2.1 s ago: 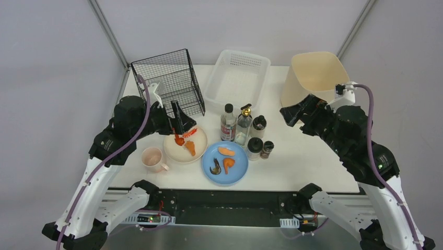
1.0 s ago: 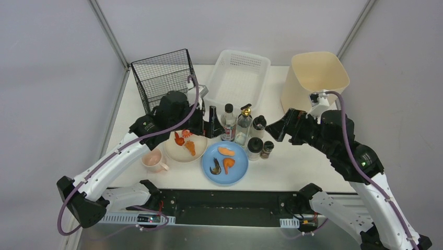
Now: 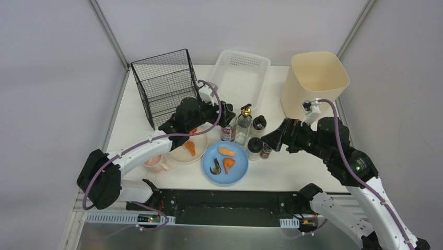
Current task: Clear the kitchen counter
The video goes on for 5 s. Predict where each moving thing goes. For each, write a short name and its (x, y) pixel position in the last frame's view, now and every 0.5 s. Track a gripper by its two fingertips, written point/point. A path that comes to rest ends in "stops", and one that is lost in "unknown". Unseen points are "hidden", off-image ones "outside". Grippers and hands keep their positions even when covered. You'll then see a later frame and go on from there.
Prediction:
red-labelled bottle with black cap: (228, 124) (228, 123) (228, 124) (223, 121) (217, 100) (202, 66) (187, 46) (182, 47) (180, 60) (183, 69) (183, 72)
robot's left gripper: (220, 106)/(235, 113) (227, 106)/(236, 111) (229, 105)/(233, 108) (224, 104)/(229, 106) (219, 77)/(225, 80) (200, 43)/(207, 44) (181, 20)/(188, 20) (171, 20)/(178, 19) (174, 36)/(180, 36) (177, 46)/(183, 46) (174, 52)/(185, 51)
robot's right gripper: (261, 138)/(277, 138) (260, 139)/(276, 139) (260, 140)/(276, 140) (261, 141)/(276, 140) (259, 141)/(274, 141) (257, 141)/(271, 140) (251, 144)/(264, 144) (250, 144)/(263, 144) stops

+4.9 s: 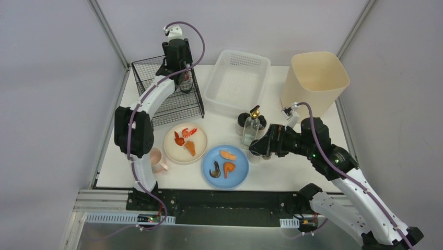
glass bottle with gold spout: (251, 129) (251, 129) (251, 129) (251, 129) (251, 129) (251, 129) (251, 129) (251, 128) (251, 128) (248, 125) (244, 116)
robot's left gripper: (175, 53)/(185, 52) (169, 46)/(185, 43) (188, 48)/(207, 48) (220, 92)/(236, 102) (237, 116)/(249, 130) (244, 115)/(257, 129) (248, 111)/(261, 124) (252, 108)/(261, 116) (255, 110)/(259, 114) (254, 109)/(259, 113) (251, 106)/(255, 110)
robot's right gripper: (250, 148)/(262, 147) (250, 147)/(263, 147) (262, 141)/(277, 141) (277, 142)/(295, 144) (281, 144)/(300, 147) (278, 146)/(295, 149) (276, 147)/(293, 149) (277, 148)/(293, 151) stops

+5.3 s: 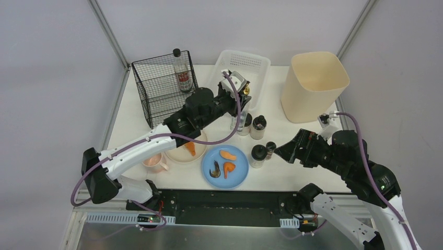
glass bottle with gold spout: (241, 110) (219, 85) (191, 62) (173, 50) (163, 46) (162, 48) (163, 55) (164, 63) (164, 71) stops
robot's left gripper: (246, 91)/(251, 95) (221, 62)/(227, 66) (188, 39)/(194, 41) (168, 19)/(176, 20) (154, 19)/(161, 20) (155, 23)/(161, 23) (157, 34)/(163, 35) (158, 46)/(164, 46) (159, 51)/(165, 50) (158, 55)/(166, 55) (152, 51)/(166, 49)
robot's right gripper: (275, 150)/(292, 152) (274, 149)/(290, 152) (273, 150)/(288, 152) (264, 148)/(278, 149) (259, 148)/(272, 148) (256, 148)/(269, 149) stops

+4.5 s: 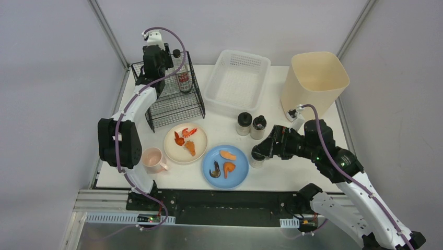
spice jar with black spouted lid: (258, 127) (258, 127) (258, 127) (258, 127) (258, 127) (258, 127) (258, 127) (258, 127) (257, 121) (255, 105) (230, 91)
robot's left gripper: (158, 56)/(167, 55) (151, 51)/(166, 49) (150, 56)/(166, 53) (193, 95)/(206, 95) (200, 121)/(212, 121) (200, 130)/(212, 129) (196, 131)/(208, 130) (192, 134)/(205, 133) (188, 134)/(201, 135) (179, 129)/(193, 129) (166, 128)/(179, 129)
robot's right gripper: (253, 149)/(266, 150) (253, 149)/(267, 150) (257, 145)/(272, 147) (265, 145)/(284, 148) (263, 133)/(283, 136) (256, 124)/(275, 125) (255, 123)/(271, 123) (253, 124)/(265, 123) (256, 124)/(268, 122) (256, 103)/(269, 100) (223, 87)/(236, 83)

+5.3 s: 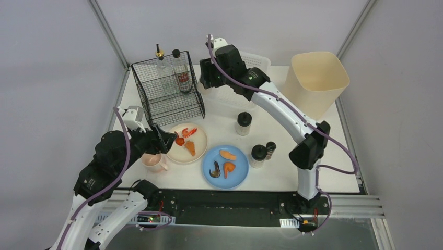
spice jar with black spouted lid: (206, 82) (186, 80) (184, 80) (185, 83) (186, 89) (184, 94) stops
robot's left gripper: (162, 132)/(176, 134) (158, 137)/(172, 140) (153, 139)/(167, 143) (151, 139)/(166, 142) (152, 139)/(167, 142) (152, 139)/(167, 142) (152, 139)/(168, 142) (155, 137)/(175, 142) (176, 130)/(194, 135) (199, 126)/(218, 127) (225, 116)/(245, 119)
robot's right gripper: (202, 80)/(214, 76) (184, 76)/(195, 72) (181, 76)/(192, 72) (183, 79)/(194, 76) (182, 83)/(193, 81) (178, 84)/(191, 81) (176, 86)/(191, 81) (185, 80)/(205, 74) (224, 105)/(245, 101) (261, 118)/(282, 120) (279, 128)/(300, 132)

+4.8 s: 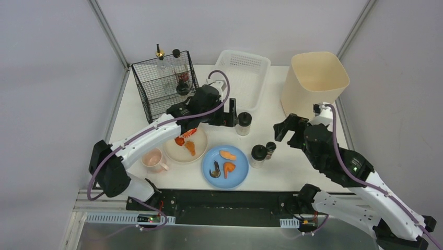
spice jar with flat black lid: (244, 124) (244, 124) (244, 124) (244, 124) (244, 124) (242, 124) (230, 120) (211, 101) (189, 87) (169, 86) (154, 85)
robot's left gripper: (219, 118)/(238, 121) (233, 113)/(252, 116) (237, 112)/(256, 117) (235, 114)/(254, 120) (237, 117)/(252, 122) (239, 116)/(251, 120) (232, 112)/(244, 117) (213, 95)/(227, 99) (180, 73)/(195, 74) (148, 70)/(163, 68) (146, 80)/(160, 77)
robot's right gripper: (275, 125)/(297, 129) (280, 131)/(301, 136) (278, 133)/(299, 137) (278, 135)/(298, 139) (277, 136)/(297, 140) (277, 136)/(298, 140) (275, 135)/(295, 139) (270, 135)/(291, 138) (266, 135)/(286, 139) (262, 137)/(281, 140) (262, 137)/(281, 140)

